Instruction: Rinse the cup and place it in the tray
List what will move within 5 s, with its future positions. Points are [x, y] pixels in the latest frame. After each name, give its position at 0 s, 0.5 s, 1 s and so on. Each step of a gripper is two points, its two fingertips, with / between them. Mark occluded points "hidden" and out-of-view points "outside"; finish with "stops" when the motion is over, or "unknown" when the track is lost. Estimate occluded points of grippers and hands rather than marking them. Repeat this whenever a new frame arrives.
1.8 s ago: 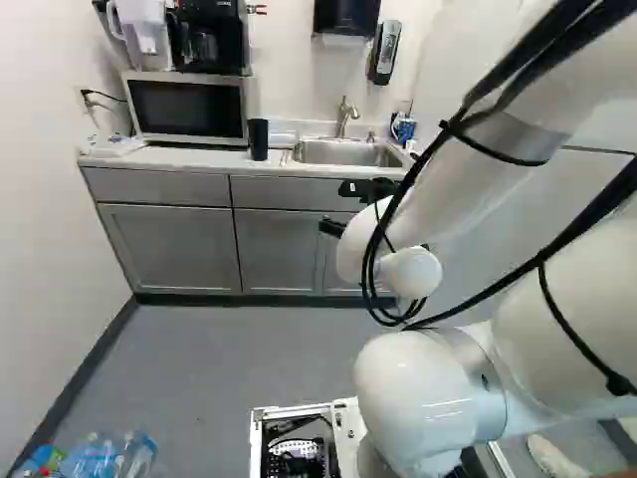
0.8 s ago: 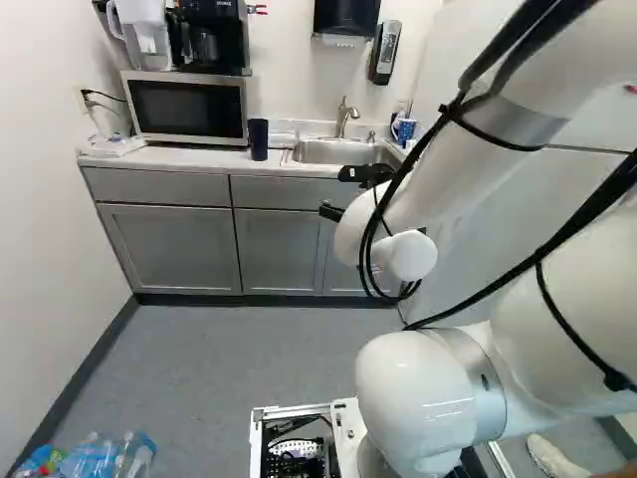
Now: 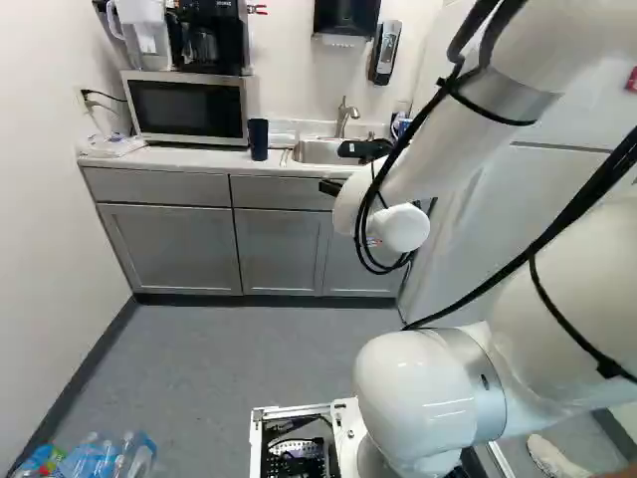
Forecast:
black robot gripper: [325, 180]/[385, 183] [325, 167]/[385, 170] [324, 157]/[385, 161] [322, 149]/[383, 153] [320, 138]/[381, 142] [317, 126]/[379, 130] [315, 116]/[377, 120] [313, 107]/[375, 111] [311, 99]/[374, 103] [310, 94]/[373, 98] [310, 94]/[372, 98]

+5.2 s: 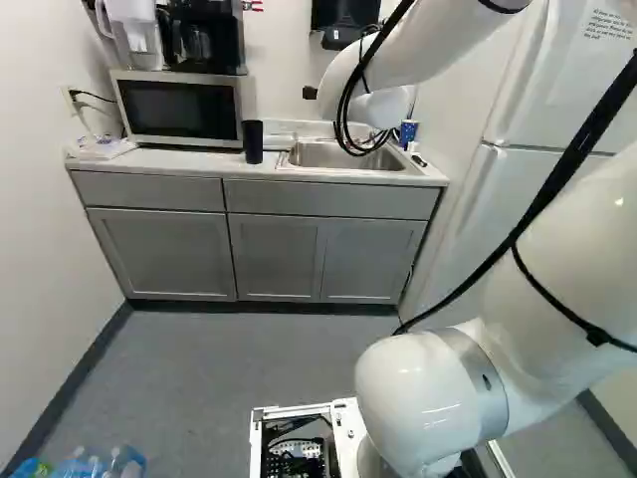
dark blue cup: [253, 141] [242, 148] [245, 154] [232, 159] [224, 162] [216, 165] stops
black robot gripper: [310, 94]/[372, 98] [310, 94]/[372, 98] [310, 94]/[372, 98] [310, 94]/[372, 98] [310, 94]/[372, 98] [310, 94]/[372, 98] [309, 93]/[370, 97] [308, 86]/[363, 90] [310, 94]/[362, 97] [312, 104]/[363, 107] [315, 107]/[364, 110]

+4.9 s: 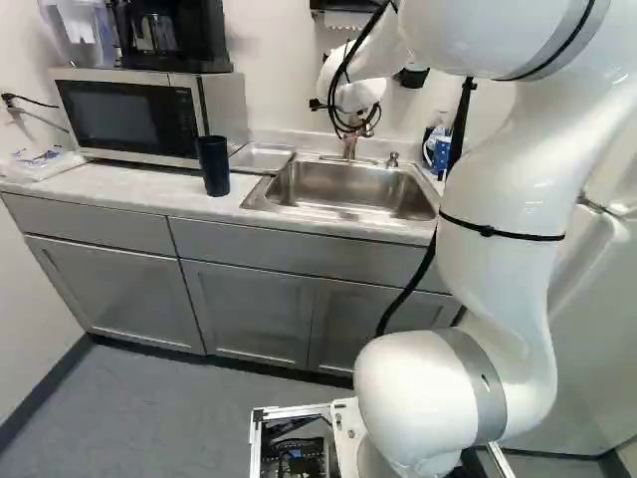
black robot gripper: [315, 108]/[364, 111] [317, 104]/[365, 107] [317, 98]/[366, 101] [317, 96]/[366, 99] [319, 94]/[371, 97] [322, 90]/[377, 93] [324, 102]/[382, 105] [325, 127]/[383, 131] [326, 153]/[380, 157] [326, 165]/[378, 169] [324, 165]/[375, 169]

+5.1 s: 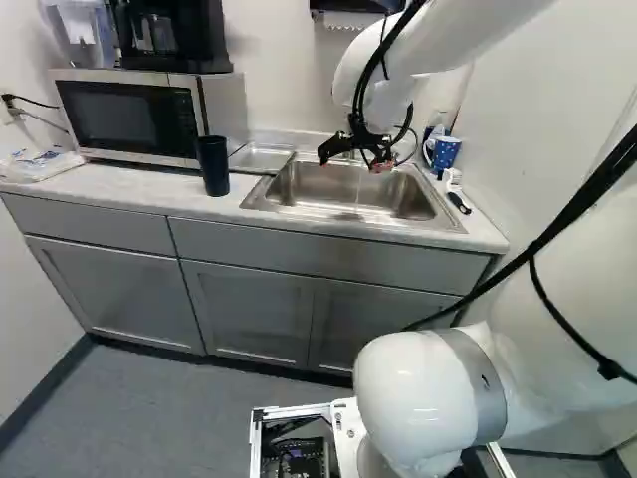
black robot gripper: [323, 165]/[374, 169] [307, 165]/[359, 169] [290, 166]/[343, 167] [274, 167]/[326, 164] [258, 169]/[310, 163] [239, 172]/[290, 162] [219, 174]/[270, 161] [202, 173]/[256, 160] [201, 173]/[255, 161] [198, 173]/[252, 162] [195, 172]/[250, 163]

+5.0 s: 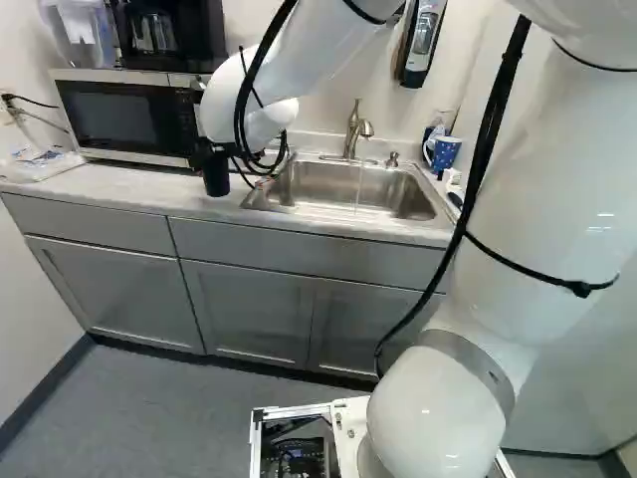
dark blue cup: [214, 165] [214, 165] [214, 165] [214, 165] [214, 165] [214, 165] [214, 165] [213, 165] [213, 164] [223, 158] [241, 155]
black robot gripper: [195, 172]/[250, 163] [192, 172]/[248, 164] [190, 173]/[247, 165] [186, 170]/[245, 163] [184, 169]/[244, 163] [186, 176]/[247, 169] [186, 173]/[247, 167] [187, 171]/[243, 165] [196, 168]/[231, 164] [206, 161]/[242, 158] [224, 158]/[260, 155]

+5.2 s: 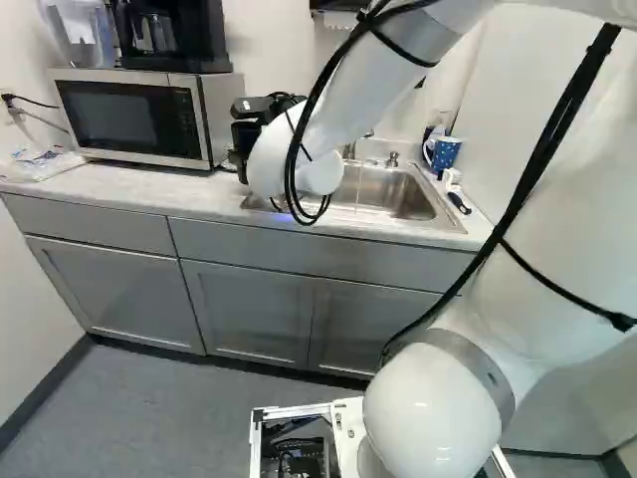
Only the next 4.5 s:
dark blue cup: [249, 153] [268, 152] [285, 152] [302, 155] [318, 160] hidden hidden hidden hidden hidden
black robot gripper: [232, 156]/[268, 154] [251, 155]/[287, 154] [269, 154]/[304, 154] [285, 155]/[320, 157] [301, 160]/[336, 162] [314, 164]/[349, 166] [326, 167]/[360, 169] [337, 169]/[371, 172] [344, 171]/[378, 174] [348, 171]/[381, 174]

